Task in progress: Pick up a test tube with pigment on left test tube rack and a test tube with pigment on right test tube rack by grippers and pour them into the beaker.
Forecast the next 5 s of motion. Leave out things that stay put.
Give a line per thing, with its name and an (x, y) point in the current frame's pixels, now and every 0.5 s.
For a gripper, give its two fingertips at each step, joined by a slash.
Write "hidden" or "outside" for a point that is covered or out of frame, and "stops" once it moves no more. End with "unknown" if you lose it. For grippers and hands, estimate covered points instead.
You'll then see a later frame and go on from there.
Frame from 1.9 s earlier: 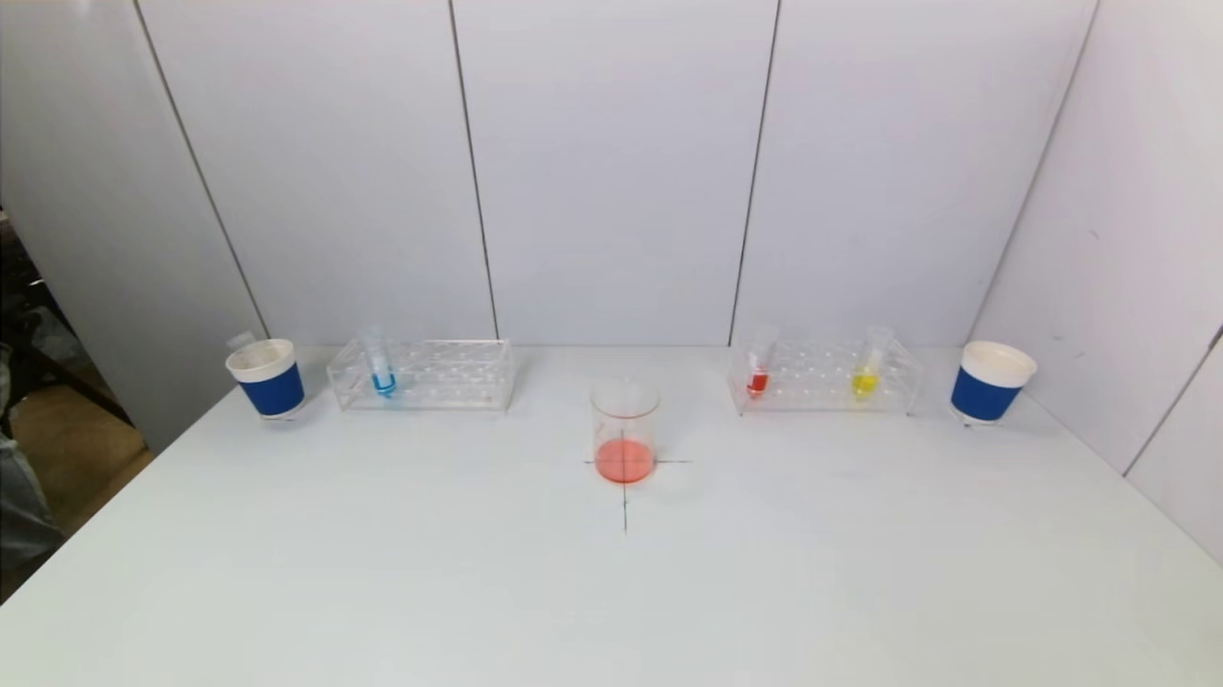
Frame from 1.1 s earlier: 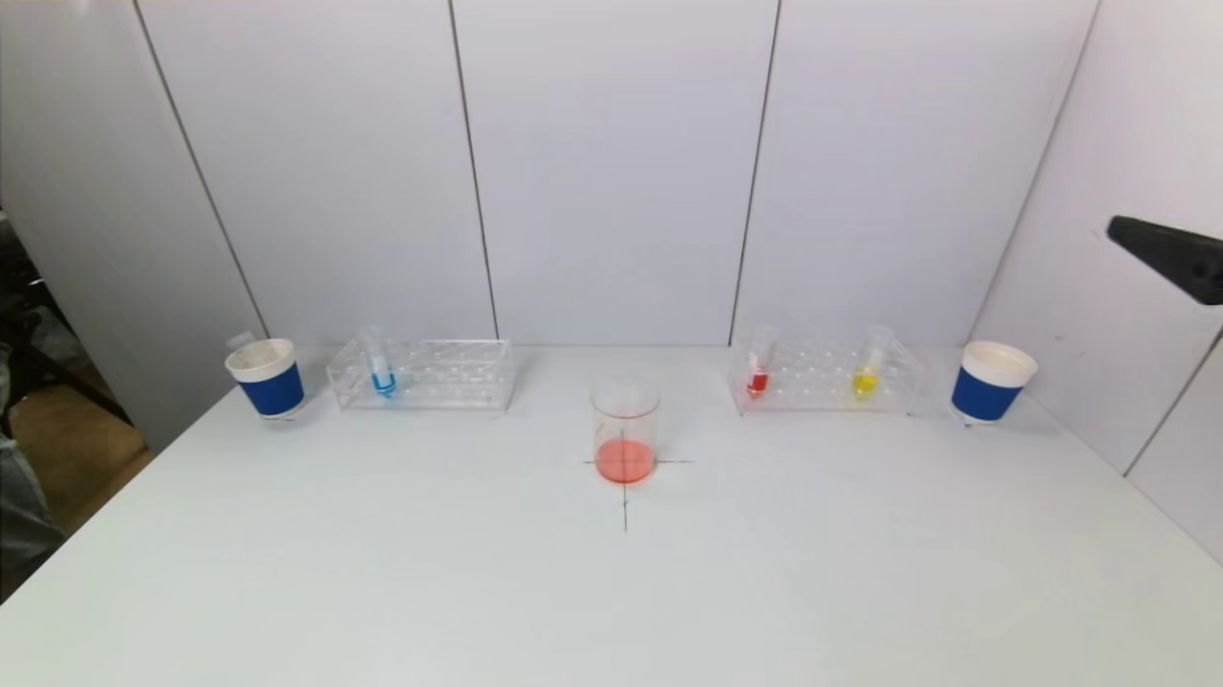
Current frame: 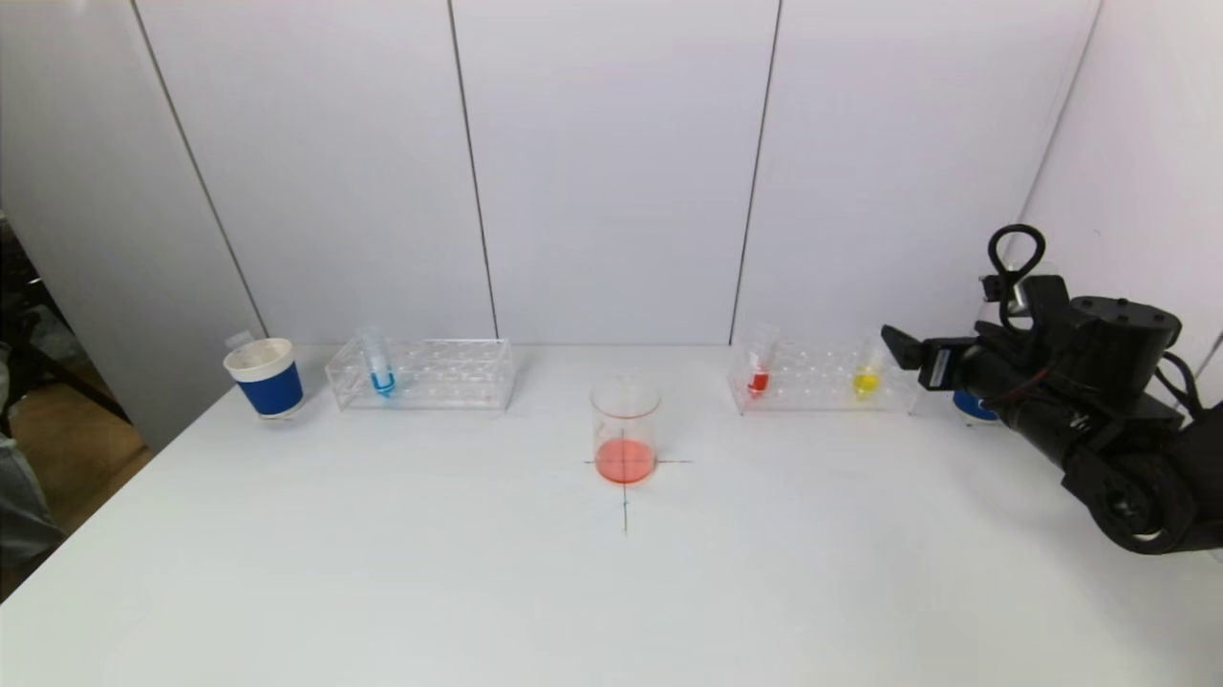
robot's right gripper: (898, 322)/(986, 323) (873, 339)/(954, 342) (861, 342)/(938, 345) (860, 341)/(936, 344) (859, 340)/(935, 343) (853, 337)/(928, 339) (846, 337)/(920, 339) (845, 337)/(919, 339) (844, 336)/(918, 337) (851, 336)/(912, 337) (872, 336)/(890, 337)

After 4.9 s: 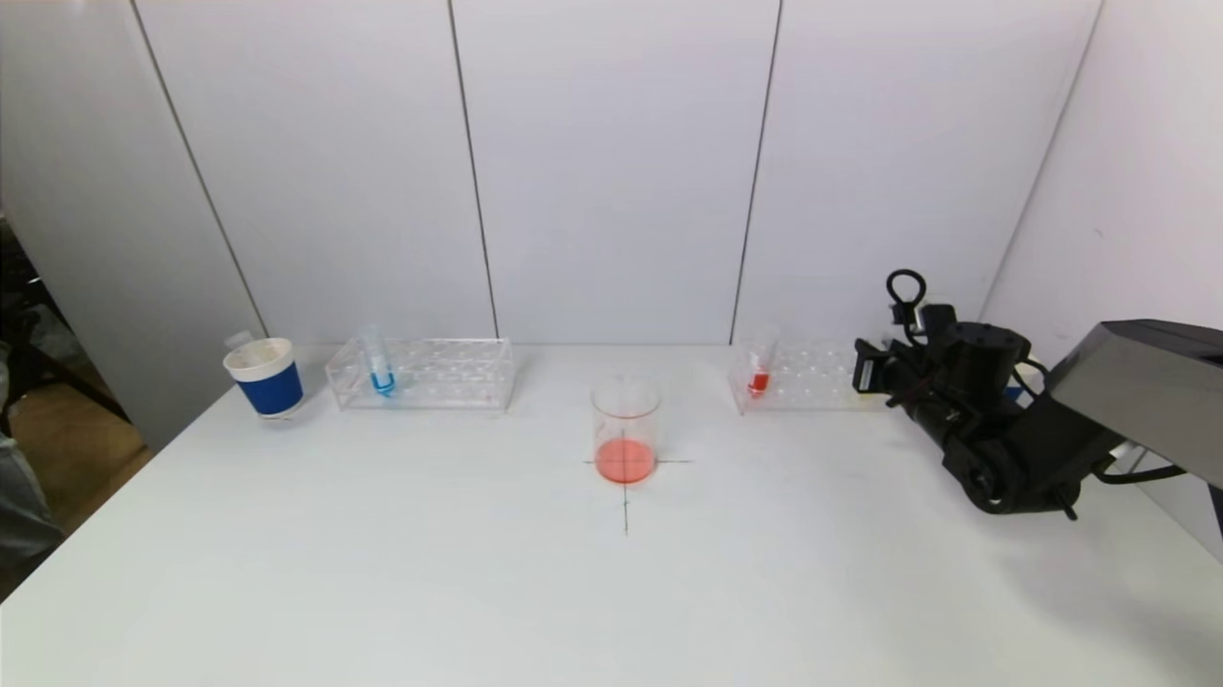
test tube with yellow pigment: (873, 365) (873, 365) (876, 357) (890, 333) (906, 279) (911, 205) (845, 153) (744, 149) (689, 192) (659, 234) (634, 275)
robot's right gripper: (871, 336)/(890, 337) (872, 336)/(890, 337) (876, 329)/(895, 329) (886, 303)/(906, 302) (905, 252)/(927, 251) (909, 170)/(932, 168) (836, 116)/(858, 113) (731, 112)/(749, 102) (669, 165)/(679, 146) (637, 229)/(640, 205) (622, 278)/(622, 253)

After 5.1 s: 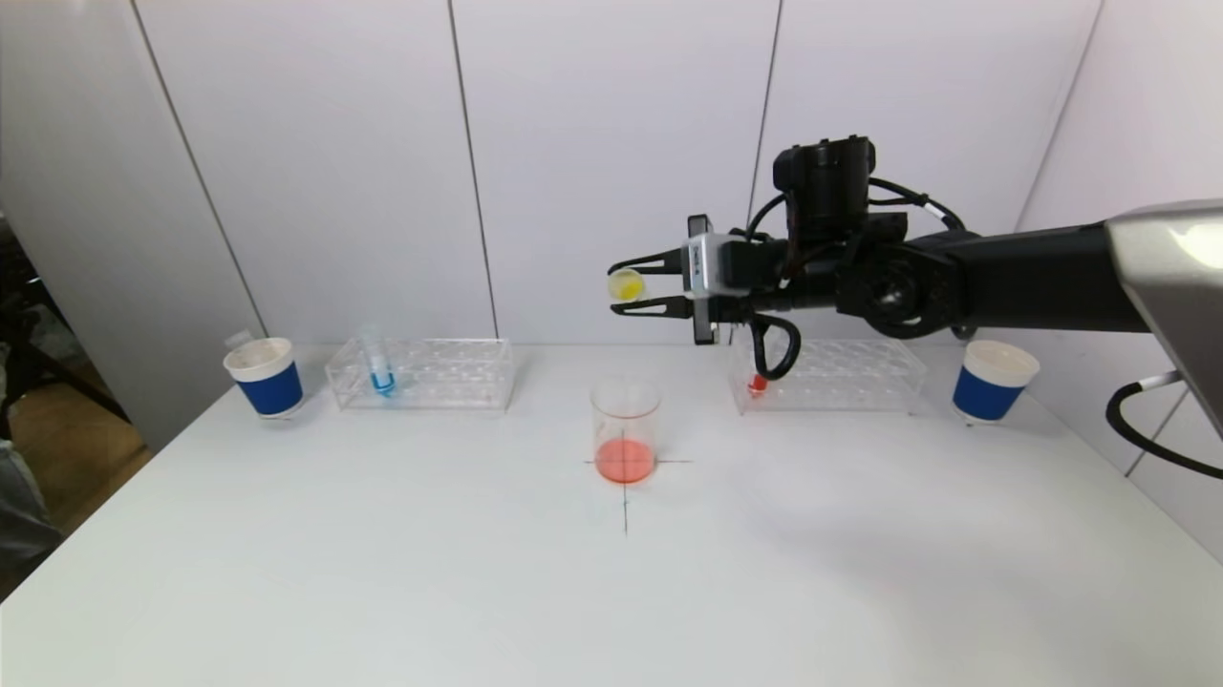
test tube with yellow pigment: (627, 286) (630, 317) (635, 327) (637, 334) (636, 333) (638, 331) (637, 329) (635, 322) (636, 305) (637, 297) (639, 294)
robot's right gripper: (613, 290)/(613, 264) (616, 318)/(614, 293) (627, 327)/(624, 305) (629, 330)/(626, 309) (624, 333)/(621, 313) (627, 335)/(623, 317) (627, 331)/(622, 314) (628, 325)/(623, 308) (629, 313)/(623, 296) stops

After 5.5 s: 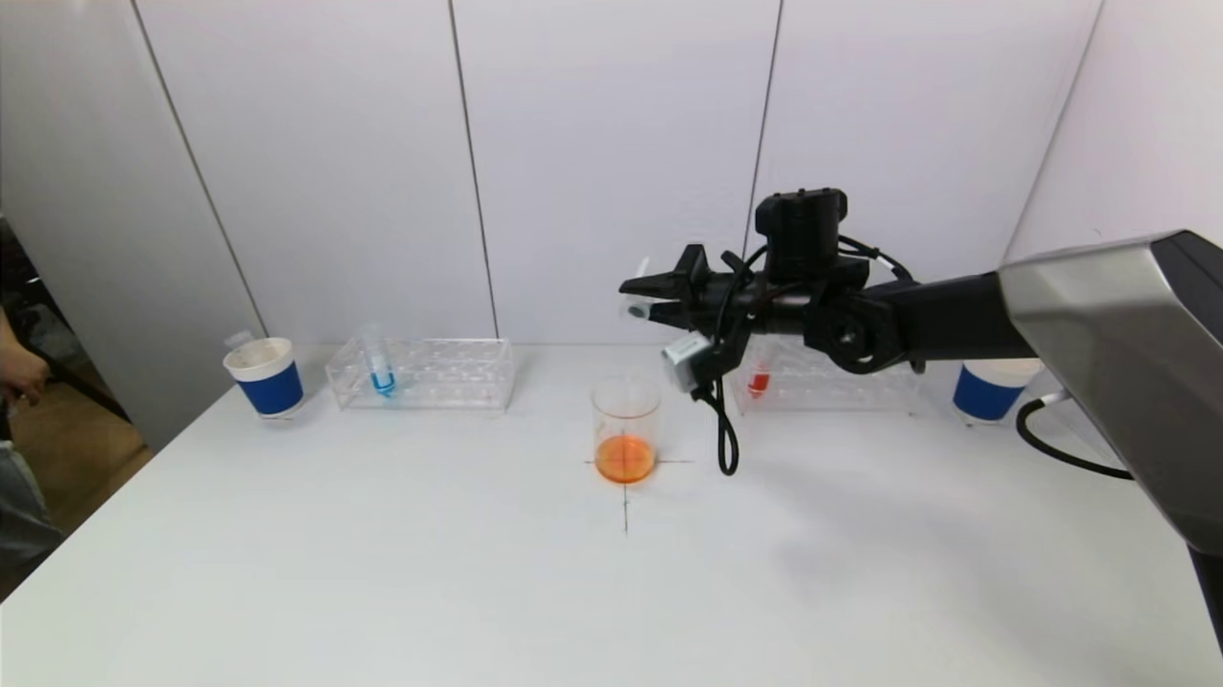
test tube with yellow pigment: (640, 290) (675, 259) (709, 229) (759, 198) (839, 170) (907, 157) (952, 178) (994, 220) (1021, 246) (1022, 274) (1018, 299)
robot's right gripper: (632, 297)/(625, 281) (630, 270)/(627, 248) (667, 244)/(668, 219) (751, 203)/(758, 178) (824, 149)/(838, 132) (906, 116)/(927, 112) (951, 134)/(973, 133) (996, 183)/(1018, 183) (1022, 216)/(1044, 217) (1021, 241)/(1042, 242) (1018, 266)/(1038, 267)

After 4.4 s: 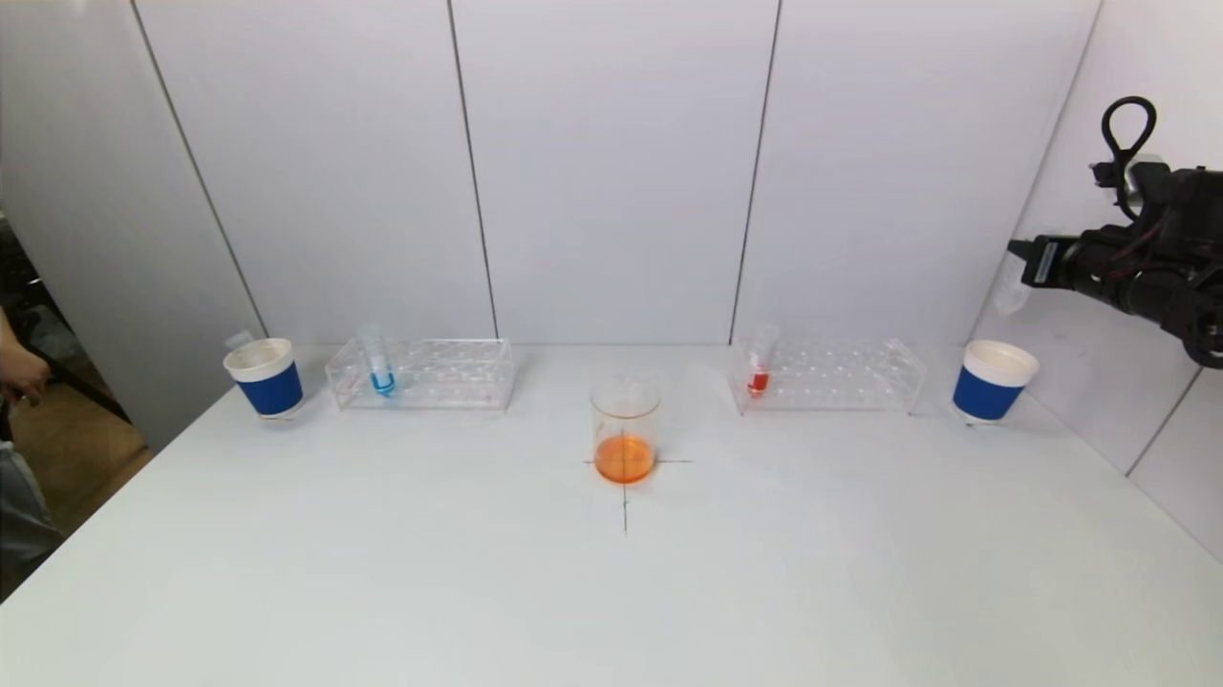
test tube with yellow pigment: (1022, 269) (1019, 294) (1014, 316) (1011, 335) (1009, 348) (1009, 354) (1005, 363) (1001, 372) stops
robot's right gripper: (1024, 235)/(1045, 236) (1017, 261)/(1038, 262) (1016, 283)/(1037, 285) (1011, 310)/(1031, 312) (1012, 321)/(1032, 323) (1012, 326)/(1032, 328) (1015, 327)/(1035, 329) (1000, 323)/(1057, 329) (995, 309)/(1078, 316) (1020, 293)/(1120, 293) (1090, 367)/(1215, 353)

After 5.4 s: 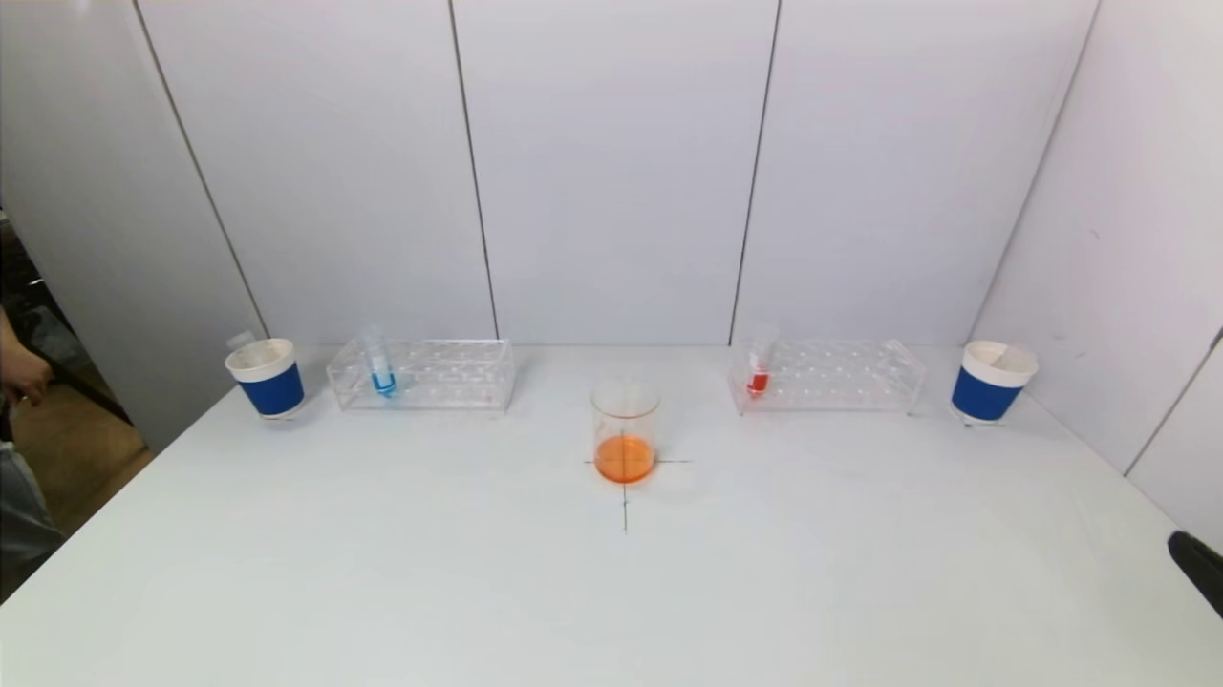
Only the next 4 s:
robot's right gripper: (1197, 510)/outside outside outside outside outside outside outside outside outside

